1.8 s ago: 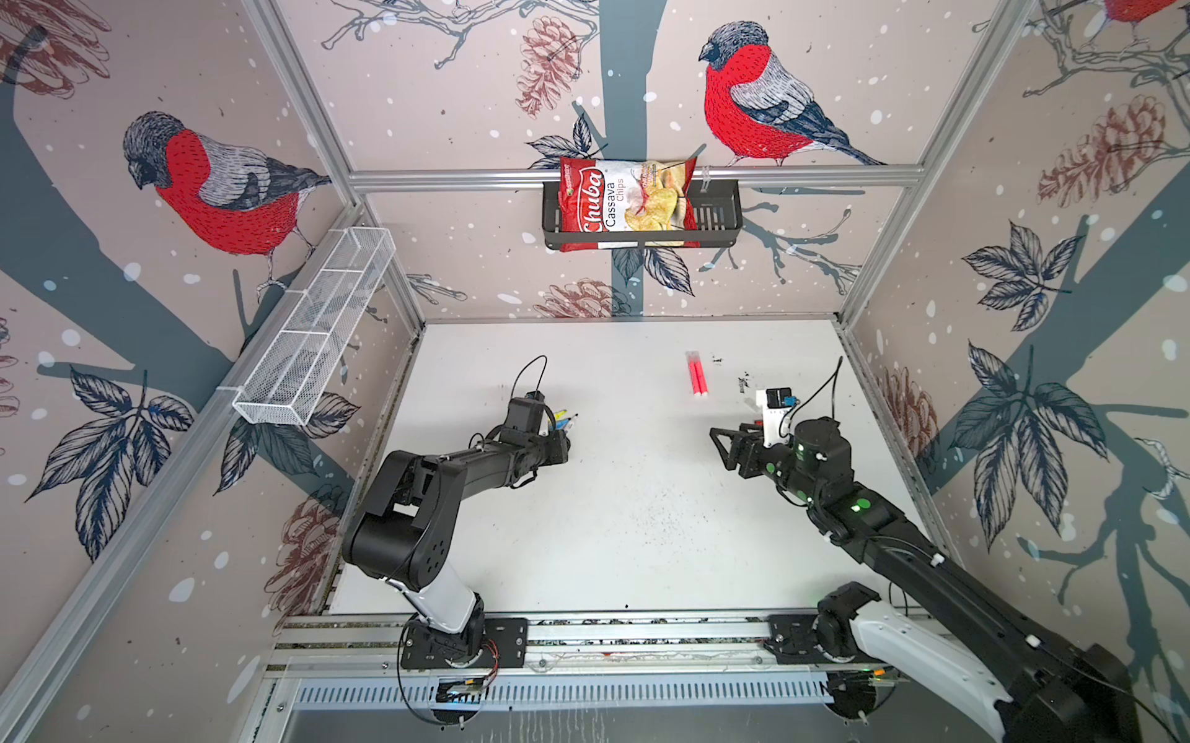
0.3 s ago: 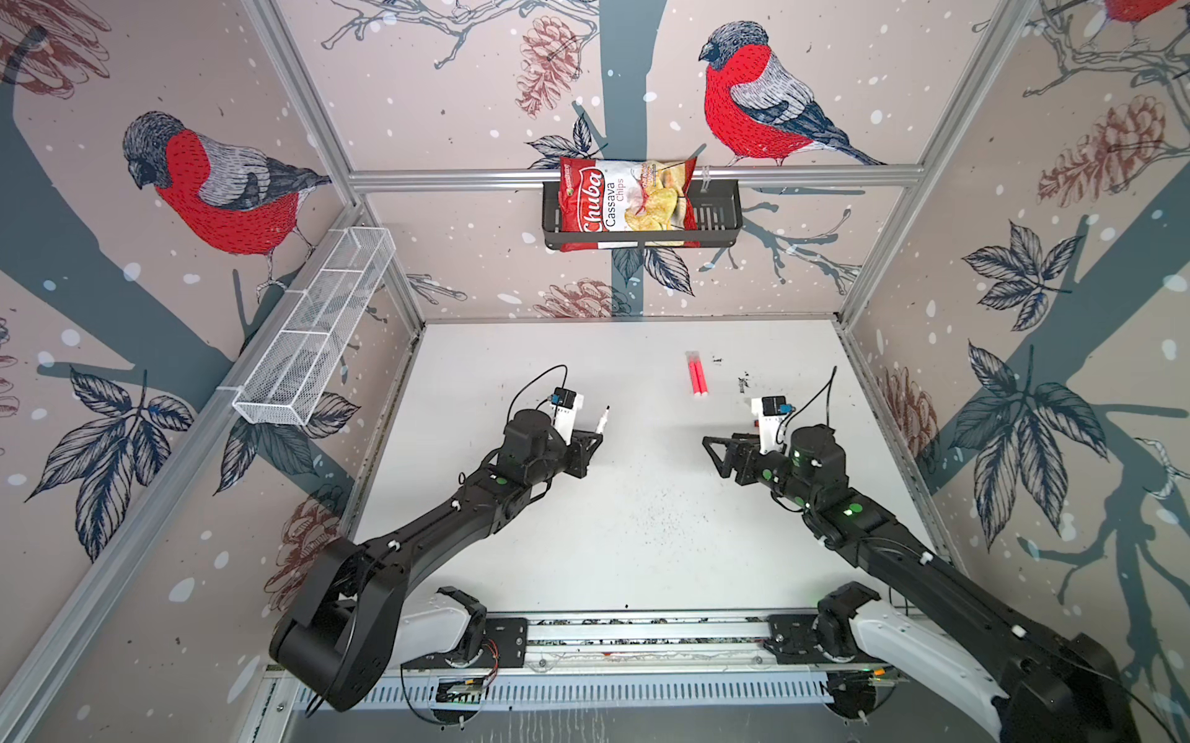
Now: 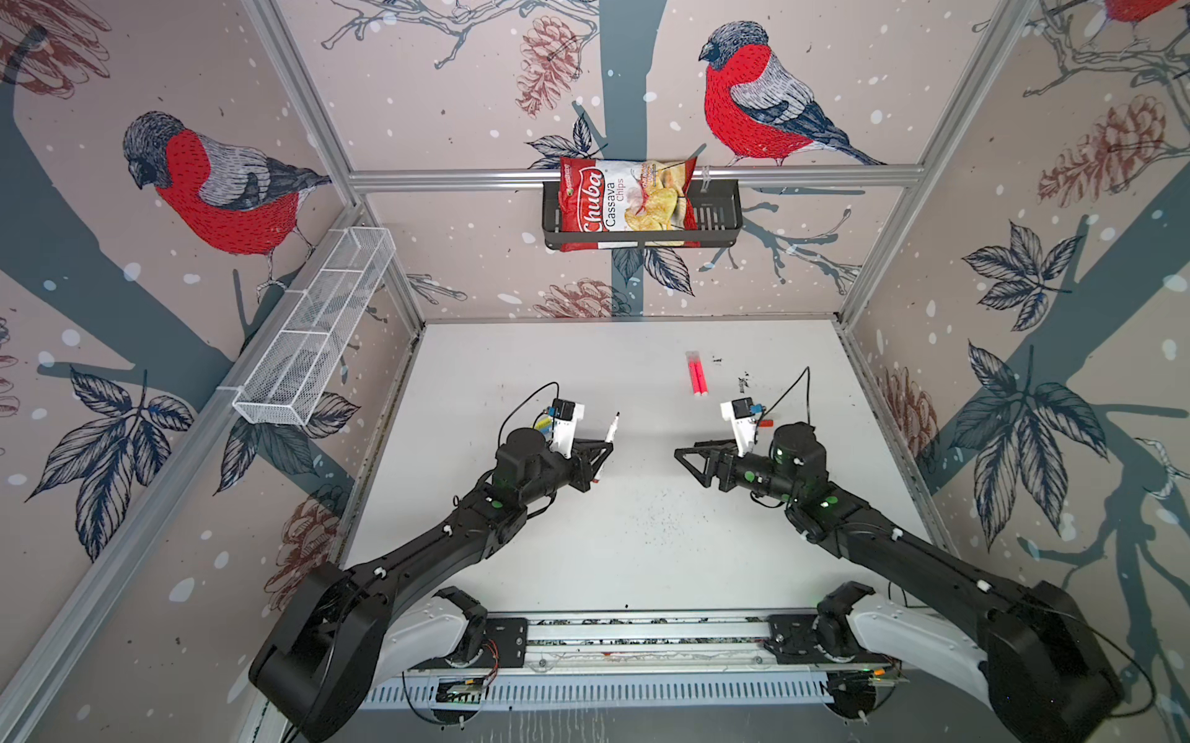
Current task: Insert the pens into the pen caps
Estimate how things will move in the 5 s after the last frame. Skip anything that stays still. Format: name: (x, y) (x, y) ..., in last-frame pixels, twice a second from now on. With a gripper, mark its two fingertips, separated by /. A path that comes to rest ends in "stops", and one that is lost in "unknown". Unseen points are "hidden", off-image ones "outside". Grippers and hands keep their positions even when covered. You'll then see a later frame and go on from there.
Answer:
white marker pen: (608, 437) (627, 446) (633, 450) (637, 449) (636, 447) (633, 445) (628, 444) (624, 443) (621, 443) stops
robot's left gripper: (607, 445)/(612, 447) (625, 453)/(630, 456) (629, 457)/(635, 460) (633, 459)/(639, 462) (634, 463)/(645, 469) (637, 465)/(642, 469) (627, 465)/(633, 468) (623, 465)/(629, 468) stops
robot's right gripper: (676, 453)/(694, 447) (639, 451)/(649, 444) (630, 447)/(636, 444) (630, 445)/(633, 444) (637, 439)/(640, 437) (636, 441)/(644, 437) (690, 409)/(711, 415) (745, 395)/(769, 409) (742, 386)/(766, 399) (734, 391)/(757, 401) (715, 402)/(737, 411)

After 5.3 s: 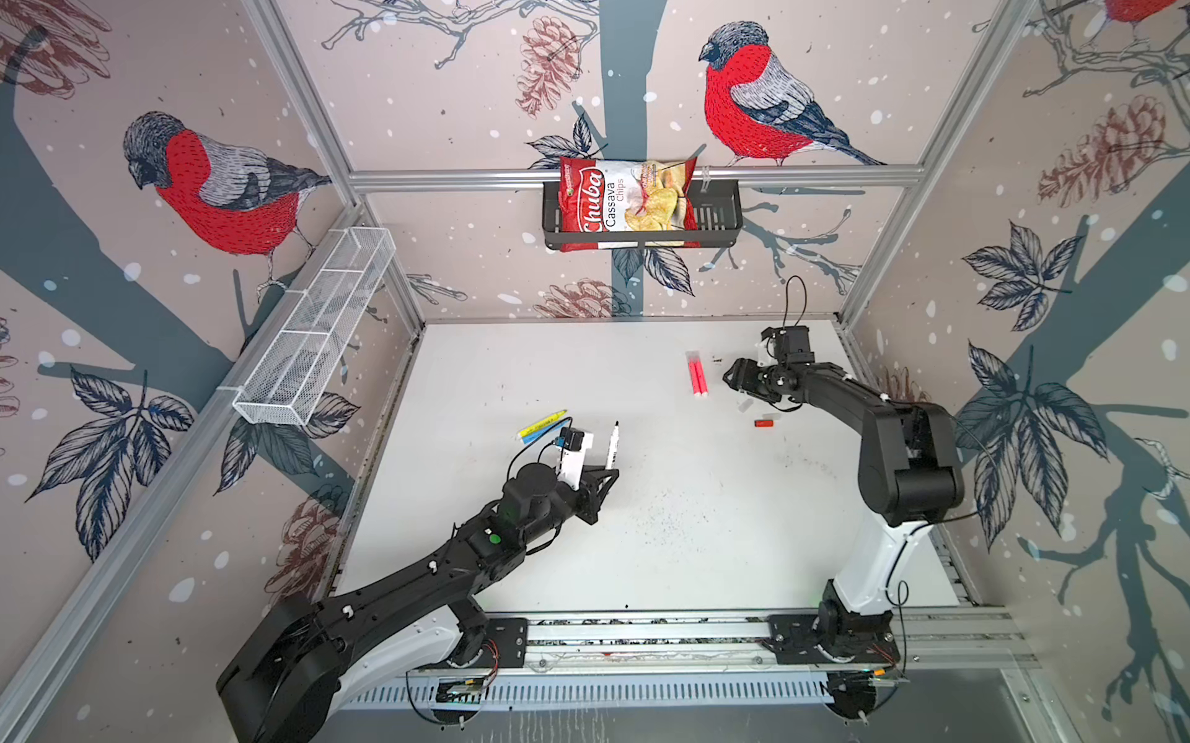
red pen cap: (764, 424) (764, 424) (764, 424) (764, 424) (764, 424) (764, 424) (764, 424) (766, 429) (769, 437) stops
robot's right gripper: (723, 377)/(746, 386) (723, 388)/(746, 396) (723, 406)/(747, 413) (728, 398)/(750, 404) (729, 405)/(744, 408) (728, 405)/(742, 408) (745, 407)/(768, 413) (738, 403)/(759, 409) (738, 420)/(760, 425) (755, 420)/(779, 428) (777, 439)/(797, 456)

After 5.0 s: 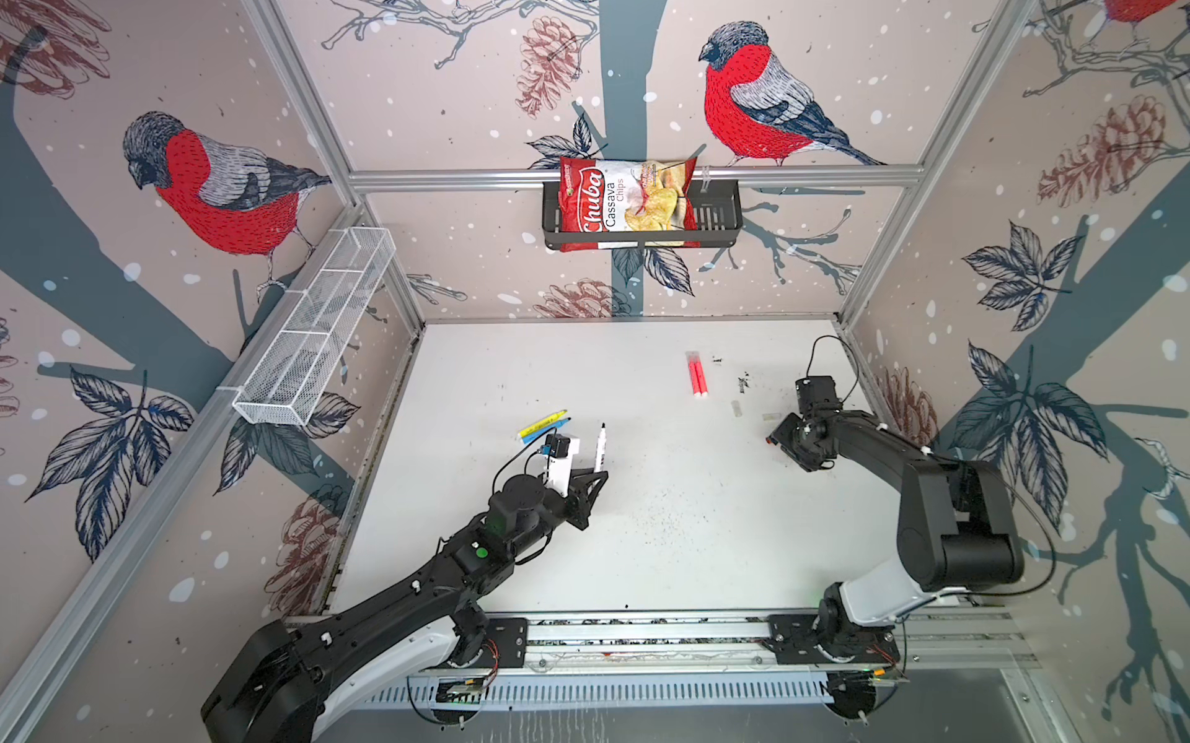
white marker pen: (601, 450) (597, 450) (597, 449) (592, 448) (590, 447) (605, 447) (648, 453) stops
red pen cap: (775, 438) (777, 441) (775, 440) (775, 442) (765, 434) (723, 408) (679, 414) (666, 410) (663, 404) (660, 408) (655, 417)
robot's left gripper: (601, 471)/(607, 474) (599, 471)/(605, 474) (598, 470)/(604, 473) (595, 469)/(601, 471) (591, 468)/(598, 470) (602, 469)/(608, 472) (660, 476)/(665, 481) stops
robot's right gripper: (776, 439)/(797, 456) (770, 427)/(789, 444) (771, 427)/(789, 442) (773, 434)/(785, 443) (769, 439)/(774, 442) (712, 380)/(717, 383) (665, 399)/(666, 395) (666, 400)/(666, 394) (661, 394)/(662, 388) (659, 399)/(659, 394) (653, 411)/(653, 405)

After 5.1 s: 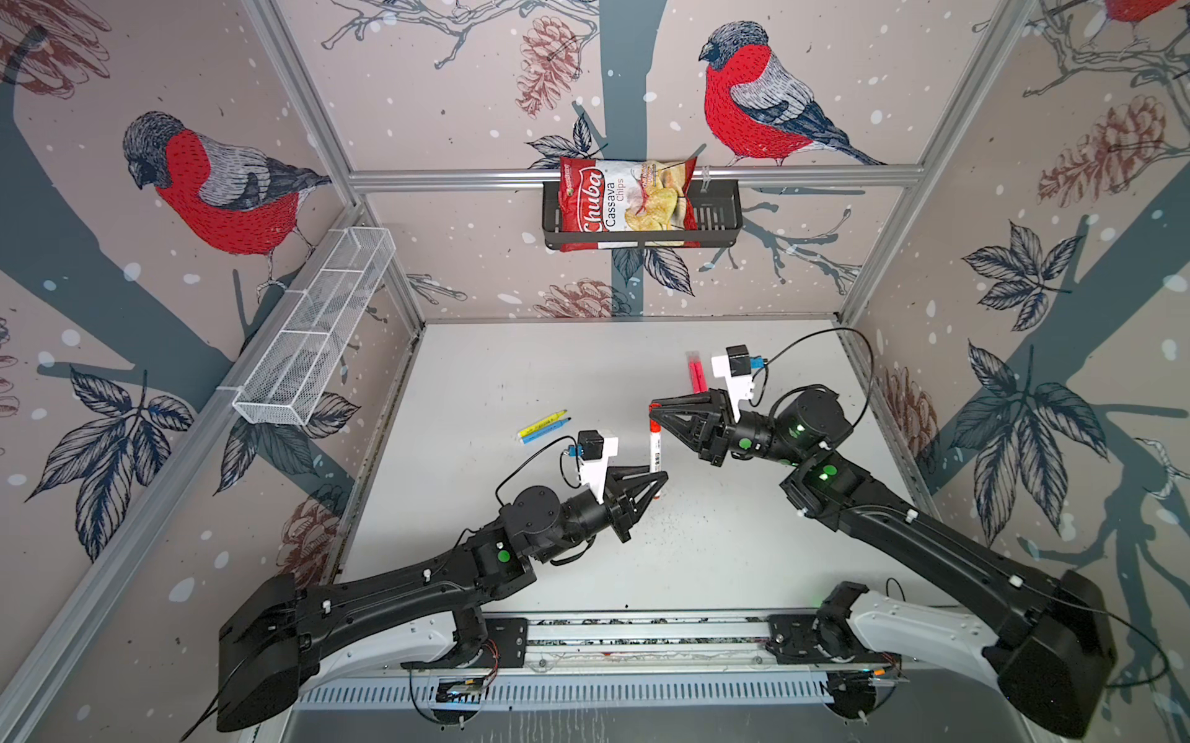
white marker pen: (654, 451) (651, 453) (645, 454) (645, 457) (644, 458) (636, 465) (626, 469) (605, 451) (598, 445) (603, 445) (608, 442)
red pen cap: (654, 418) (649, 422) (645, 423) (646, 427) (646, 428) (639, 438) (628, 442) (599, 426) (590, 421) (598, 422) (604, 418)
robot's left gripper: (661, 470)/(666, 475) (656, 469)/(661, 475) (650, 466)/(656, 472) (648, 470)/(654, 475) (649, 468)/(655, 474) (640, 475)/(645, 481) (630, 481)/(636, 486) (609, 459)/(615, 464) stops
robot's right gripper: (651, 412)/(651, 407) (646, 418)/(646, 413) (639, 419)/(640, 414) (642, 426)/(643, 421) (642, 429)/(643, 423) (633, 437)/(634, 430) (629, 444)/(631, 437) (658, 463)/(664, 430) (621, 462)/(625, 441) (594, 459)/(597, 446) (594, 455)/(596, 449)

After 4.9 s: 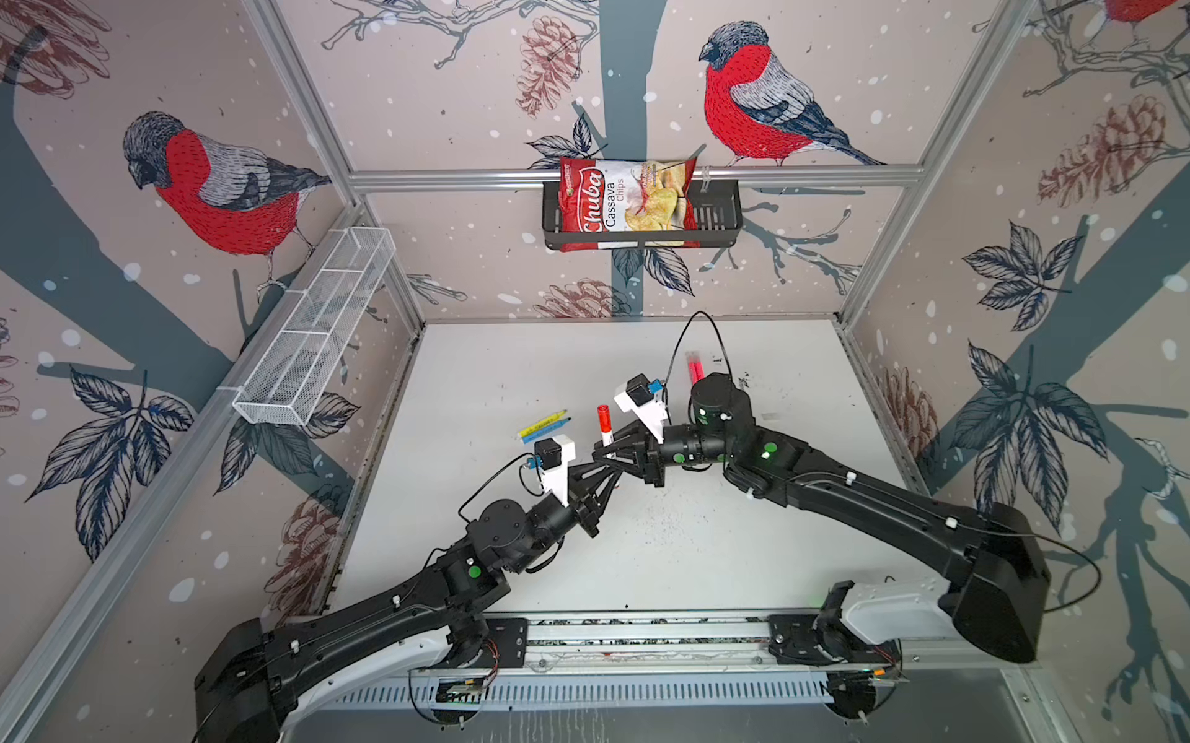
white marker pen: (608, 442) (606, 440) (645, 396) (665, 380) (669, 382) (674, 381) (677, 381) (678, 382) (685, 381) stops
red pen cap: (604, 418) (604, 416) (645, 365) (660, 351) (660, 357) hidden hidden hidden hidden hidden (682, 358)
robot's left gripper: (617, 461)/(623, 465) (616, 460)/(622, 465) (605, 456)/(625, 470) (597, 460)/(618, 470) (595, 460)/(616, 470) (593, 460)/(614, 470) (587, 459)/(609, 468) (579, 458)/(600, 467) (566, 461)/(588, 469) (568, 463)/(592, 471) (546, 445)/(570, 445)
robot's right gripper: (594, 456)/(595, 449) (594, 453)/(596, 447) (634, 384)/(638, 382) (650, 384)/(656, 383) (666, 382)/(672, 382) (666, 372)/(689, 369) (639, 372)/(661, 369) (642, 382)/(665, 380) (652, 379)/(676, 377) (651, 377)/(676, 374) (666, 354)/(703, 351)

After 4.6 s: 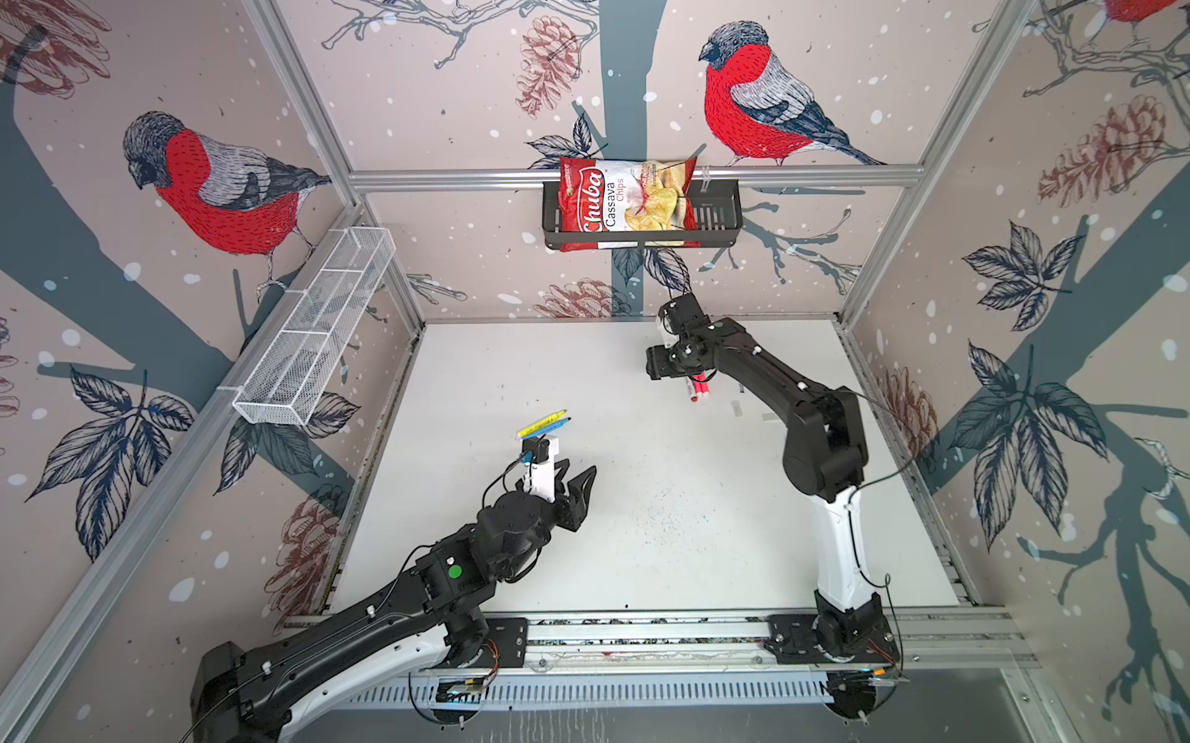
blue pen: (547, 429) (547, 429) (547, 429) (547, 429) (547, 429) (547, 429) (550, 433) (556, 444) (566, 455) (575, 462) (592, 457)
robot's left gripper: (569, 462)/(595, 469) (542, 442)/(566, 441) (532, 434)/(555, 431) (531, 427)/(552, 424) (537, 424)/(558, 422) (539, 426)/(559, 424) (546, 428)/(565, 427) (555, 447)/(573, 447) (562, 464)/(580, 464) (567, 481)/(578, 481) (590, 474)/(595, 474)
robot's right gripper: (647, 369)/(673, 366) (681, 366)/(711, 370) (726, 372)/(756, 388) (744, 388)/(779, 408) (712, 410)/(746, 412) (709, 416)/(743, 416) (710, 418)/(743, 416) (712, 419)/(744, 417) (714, 419)/(747, 418) (716, 422)/(748, 422) (706, 433)/(736, 431)

